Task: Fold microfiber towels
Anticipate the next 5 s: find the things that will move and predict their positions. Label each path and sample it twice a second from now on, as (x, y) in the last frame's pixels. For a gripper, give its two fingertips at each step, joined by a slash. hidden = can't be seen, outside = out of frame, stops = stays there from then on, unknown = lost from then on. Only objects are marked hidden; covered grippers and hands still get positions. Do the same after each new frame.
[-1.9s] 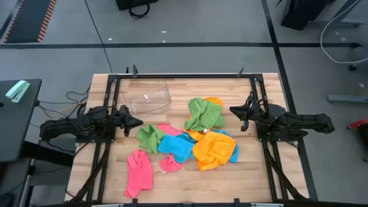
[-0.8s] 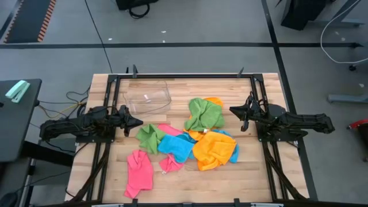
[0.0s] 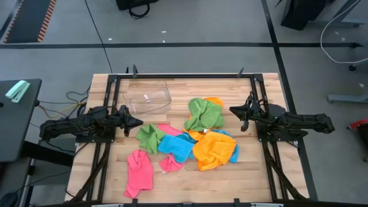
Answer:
robot's left gripper: (143, 124)/(143, 123) (142, 120)/(142, 119) (142, 120)/(142, 119) (143, 120)/(142, 120) (141, 116)/(141, 117) (145, 117)/(145, 118) (151, 132)/(151, 133) (162, 139)/(162, 140) (162, 144)/(161, 150) (162, 147)/(159, 154) (162, 145)/(159, 151)

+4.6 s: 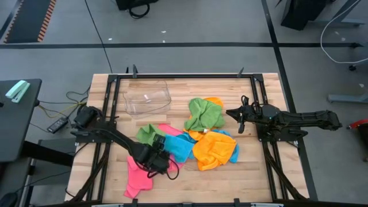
robot's left gripper: (161, 147)/(159, 154) (162, 146)/(159, 151) (161, 146)/(159, 148) (161, 146)/(159, 150) (161, 146)/(160, 147) (165, 146)/(165, 147) (162, 138)/(162, 139) (156, 142)/(156, 142) (151, 149)/(151, 149) (161, 154)/(161, 154) (164, 149)/(164, 149)
robot's right gripper: (226, 112)/(226, 110) (225, 112)/(226, 111) (225, 112)/(226, 111) (225, 112)/(226, 111) (225, 112)/(226, 111) (225, 114)/(225, 113) (219, 118)/(219, 117) (206, 130)/(206, 128) (193, 148)/(191, 142) (193, 161)/(191, 155) (197, 159)/(194, 154)

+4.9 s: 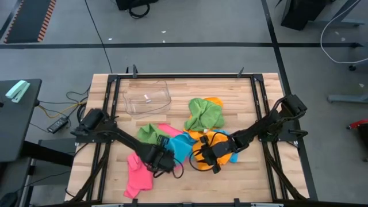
blue microfiber towel: (178, 147) (178, 145) (179, 143) (180, 142) (181, 137) (183, 131) (187, 117) (192, 101) (196, 85) (192, 112) (192, 120)
green microfiber towel: (153, 137) (156, 131) (157, 130) stops
robot's left gripper: (163, 151)/(163, 151) (165, 139)/(165, 140) (165, 133)/(165, 134) (169, 134)/(169, 134) (174, 130)/(174, 130) (178, 115)/(178, 116) (189, 92)/(189, 92) (190, 84)/(190, 84) (196, 61)/(196, 61) (189, 106)/(189, 106) (169, 127)/(169, 128)
robot's right gripper: (197, 161)/(194, 155) (199, 149)/(197, 143) (197, 140)/(195, 134) (201, 136)/(200, 129) (200, 138)/(198, 132) (199, 143)/(198, 137) (207, 133)/(206, 127) (205, 130)/(205, 124) (205, 127)/(205, 120) (208, 127)/(208, 121) (207, 133)/(207, 127)

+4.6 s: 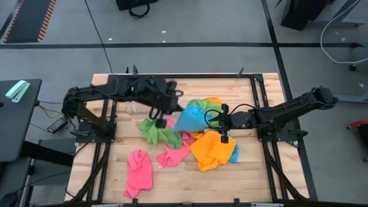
blue microfiber towel: (191, 120) (192, 121) (193, 122) (193, 123) (191, 125) (189, 127) (188, 128) (187, 128) (189, 129) (189, 131) (189, 133)
robot's left gripper: (184, 112)/(184, 112) (168, 129)/(167, 129) (175, 131)/(175, 131) (194, 107)/(194, 108) (185, 108)/(185, 108) (174, 138)/(174, 138) (168, 150)/(168, 150) (164, 152)/(164, 153) (165, 155)/(165, 155) (167, 156)/(167, 157) (173, 157)/(172, 159)
robot's right gripper: (208, 127)/(208, 121) (206, 133)/(206, 127) (201, 141)/(200, 135) (202, 139)/(202, 133) (197, 142)/(197, 136) (200, 136)/(201, 129) (198, 130)/(198, 123) (193, 123)/(192, 116) (198, 139)/(197, 136) (210, 152)/(209, 150) (194, 134)/(194, 130)

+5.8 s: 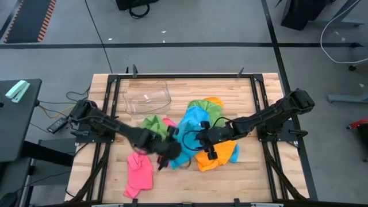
robot's left gripper: (180, 143)/(179, 146) (189, 126)/(188, 131) (192, 118)/(192, 123) (190, 119)/(190, 123) (194, 126)/(193, 131) (194, 124)/(193, 127) (198, 130)/(198, 130) (203, 130)/(203, 130) stops
robot's right gripper: (196, 148)/(194, 141) (211, 150)/(210, 142) (209, 144)/(209, 137) (204, 143)/(204, 136) (205, 141)/(205, 135) (205, 142)/(205, 135) (204, 140)/(205, 133) (203, 137)/(205, 131) (205, 133)/(208, 127) (205, 129)/(209, 123) (207, 128)/(208, 126)

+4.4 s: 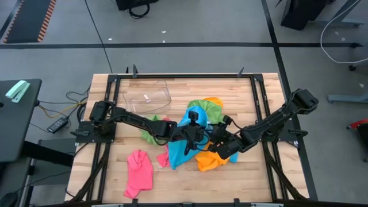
green microfiber towel: (204, 115) (204, 115) (204, 115) (204, 115) (205, 116) (206, 117) (208, 117) (209, 119) (210, 122) stops
robot's left gripper: (206, 128)/(206, 128) (206, 128)/(206, 129) (204, 125)/(203, 130) (199, 127)/(198, 133) (195, 120)/(193, 126) (194, 120)/(193, 121) (197, 120)/(197, 120) (196, 126)/(195, 127) (199, 125)/(199, 125) (198, 119)/(198, 119) (189, 115)/(189, 116)
robot's right gripper: (205, 130)/(209, 123) (207, 128)/(208, 126) (209, 134)/(210, 133) (213, 143)/(213, 141) (213, 143)/(213, 141) (213, 143)/(213, 142) (211, 145)/(212, 141) (213, 150)/(214, 144) (214, 151)/(215, 144) stops

